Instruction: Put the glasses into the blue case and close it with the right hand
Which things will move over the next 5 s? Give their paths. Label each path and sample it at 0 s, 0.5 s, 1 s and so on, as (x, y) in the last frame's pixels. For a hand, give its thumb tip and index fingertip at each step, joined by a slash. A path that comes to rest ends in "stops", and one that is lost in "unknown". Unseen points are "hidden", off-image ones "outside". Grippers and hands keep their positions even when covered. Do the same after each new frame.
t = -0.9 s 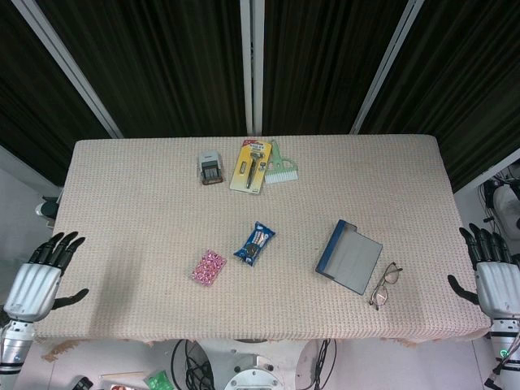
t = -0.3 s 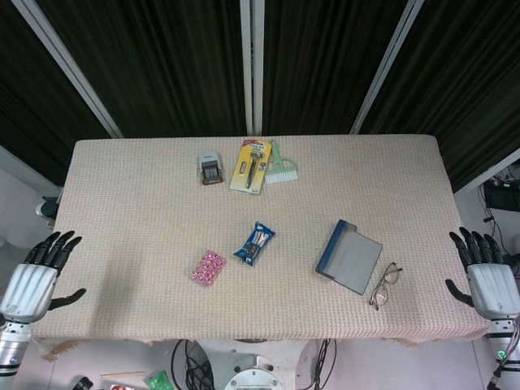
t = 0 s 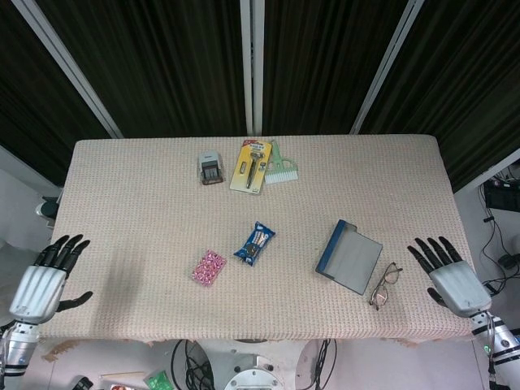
wire-framed glasses: (386, 286) (386, 286) (386, 286) (386, 286) (385, 286) (385, 286) (379, 276) (359, 263) (345, 254) (340, 249) (340, 249)
right hand: (428, 289)/(408, 247) (399, 293)/(367, 261) (389, 287)/(372, 266) (387, 285)/(375, 269) (385, 284)/(375, 271) (384, 283)/(375, 272) (379, 275)/(371, 264) (358, 261)/(352, 250) (344, 252)/(339, 242) (340, 249)/(335, 239) (344, 251)/(327, 232)

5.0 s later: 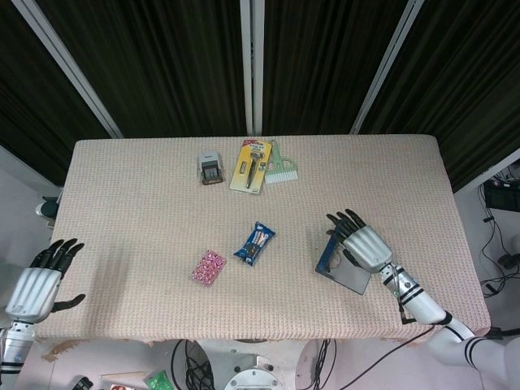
wire-framed glasses: (340, 249) (340, 249) (340, 249) (337, 246) (327, 235) (324, 232) (331, 242) (354, 256) hidden hidden hidden
blue folding glasses case: (349, 257) (349, 257) (349, 257) (344, 254) (332, 244) (330, 241) (332, 244) (354, 256) (345, 260) stops
right hand: (344, 251)/(327, 232) (379, 271)/(352, 237) (375, 275)/(347, 244) (366, 275)/(339, 246) (348, 269)/(329, 246) (342, 265)/(328, 248) (342, 256)/(337, 246) (366, 262)/(362, 255) (353, 267)/(335, 233) (352, 265)/(330, 234) (357, 257)/(340, 226)

